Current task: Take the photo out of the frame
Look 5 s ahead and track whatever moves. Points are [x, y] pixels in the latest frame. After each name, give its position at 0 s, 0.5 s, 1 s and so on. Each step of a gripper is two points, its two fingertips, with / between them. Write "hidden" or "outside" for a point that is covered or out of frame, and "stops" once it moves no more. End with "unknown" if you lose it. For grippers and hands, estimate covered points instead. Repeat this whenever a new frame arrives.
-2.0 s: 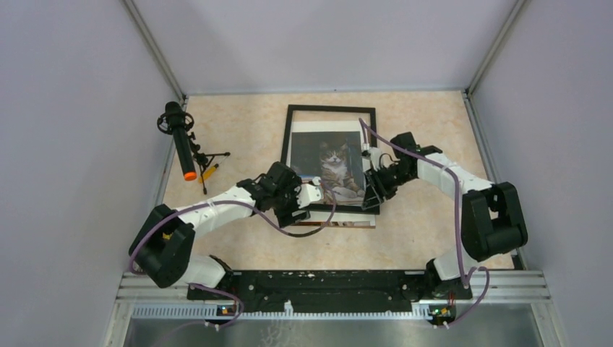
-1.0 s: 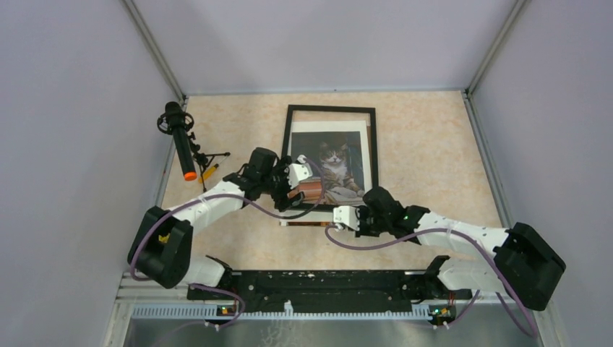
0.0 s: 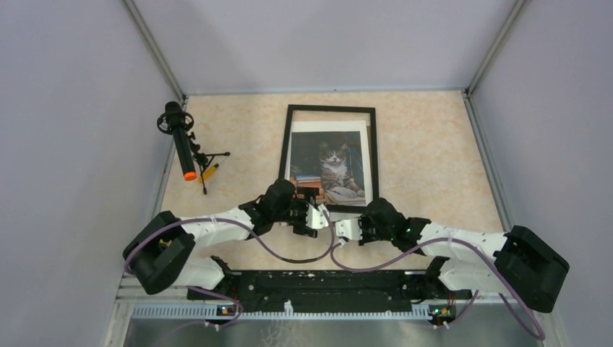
black picture frame: [329, 158] [329, 158] [329, 156] [330, 152] [330, 149] stops
white mat board: [329, 169] [329, 169] [329, 167] [329, 163] [329, 159] stops
robot's left gripper: [319, 196]/[318, 223] [319, 196]/[318, 222] [322, 192]/[321, 218] [323, 187]/[324, 213] [320, 180]/[323, 204] [305, 184]/[306, 203] [283, 208]/[281, 231] [285, 207]/[282, 225] [286, 210]/[284, 223] stops
robot's right gripper: [359, 224]/[359, 224] [359, 224]/[359, 224] [358, 224]/[358, 224] [357, 224]/[357, 224] [357, 225]/[357, 225] [356, 224]/[356, 224] [354, 224]/[354, 224] [348, 210]/[348, 210] [342, 210]/[342, 210] stops

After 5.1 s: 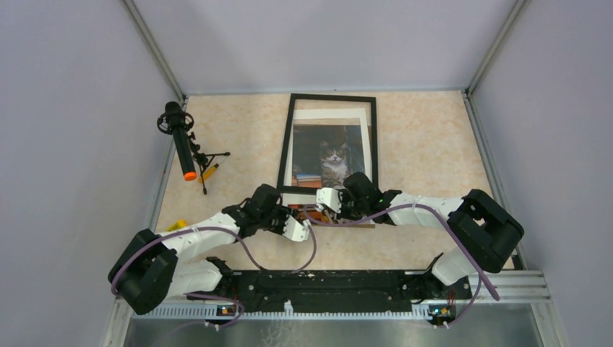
robot's left gripper: [287, 212]/[285, 222] [285, 218]/[283, 223] [284, 223]/[284, 223] [285, 204]/[285, 204] [286, 202]/[286, 202] [285, 219]/[282, 226] [286, 221]/[284, 227] [286, 220]/[285, 222] [285, 221]/[285, 221] [289, 203]/[289, 203] [287, 194]/[287, 194]
robot's right gripper: [341, 210]/[341, 210] [341, 210]/[341, 210] [344, 215]/[345, 207] [346, 220]/[348, 204] [347, 222]/[347, 212] [348, 224]/[348, 214] [350, 228]/[350, 217] [351, 231]/[351, 217] [351, 233]/[350, 216] [349, 232]/[349, 209] [347, 217]/[348, 208]

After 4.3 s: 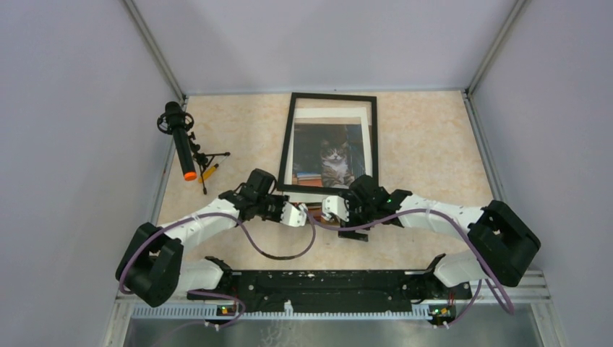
cat photo: [329, 172] [329, 171] [329, 171] [328, 178] [327, 188] [327, 182] [328, 147] [333, 101] [337, 88] [335, 106] [334, 122]
robot's left gripper: [287, 210]/[287, 210] [287, 194]/[287, 194] [287, 196]/[287, 196] [279, 179]/[283, 201] [252, 159]/[271, 174] [245, 161]/[267, 171] [250, 160]/[271, 168] [254, 160]/[274, 170] stops
robot's right gripper: [349, 235]/[349, 211] [348, 226]/[348, 210] [348, 209]/[348, 209] [343, 204]/[343, 204] [341, 192]/[341, 192] [346, 164]/[346, 164] [361, 108]/[361, 108] [368, 57]/[368, 57] [353, 23]/[353, 23] [345, 116]/[345, 116] [336, 152]/[336, 152]

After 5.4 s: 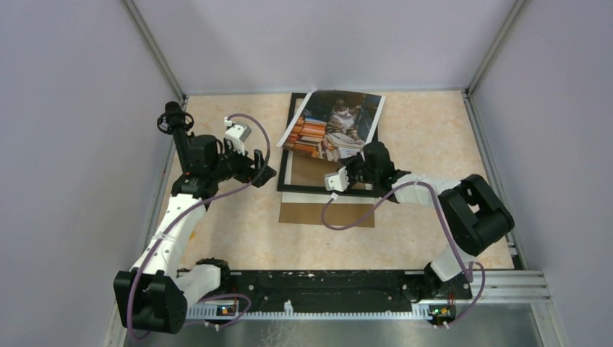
robot's left gripper: [255, 163]/[275, 171] [256, 164]/[275, 172] [260, 154]/[278, 161] [271, 146]/[285, 147] [280, 154]/[288, 154] [285, 155]/[285, 155] [281, 167]/[282, 167] [279, 151]/[286, 150] [281, 154]/[287, 152] [288, 153]/[292, 152] [292, 150]/[292, 150]
robot's right gripper: [338, 160]/[338, 160] [336, 174]/[336, 174] [335, 148]/[337, 132] [366, 141]/[380, 123] [379, 150]/[396, 139] [378, 150]/[394, 140] [375, 157]/[392, 151] [370, 159]/[383, 157] [360, 155]/[368, 155] [352, 160]/[357, 160] [352, 160]/[357, 160]

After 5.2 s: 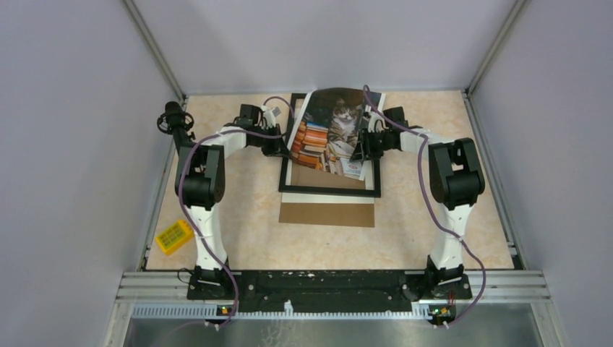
robot's left gripper: [292, 156]/[292, 156] [290, 163]/[292, 162] [283, 140]/[291, 139] [285, 151]/[290, 150] [291, 153]/[295, 152] [298, 150]/[303, 148] [304, 152]/[304, 152] [304, 160]/[304, 160] [301, 171]/[301, 171] [292, 178]/[301, 171] [267, 139]/[285, 143]
robot's right gripper: [351, 160]/[357, 159] [351, 161]/[360, 160] [352, 160]/[360, 159] [351, 160]/[360, 159] [351, 160]/[359, 159] [350, 160]/[359, 158] [350, 160]/[359, 158] [351, 162]/[362, 160] [354, 171]/[366, 169] [356, 169]/[370, 164] [366, 150]/[386, 141]

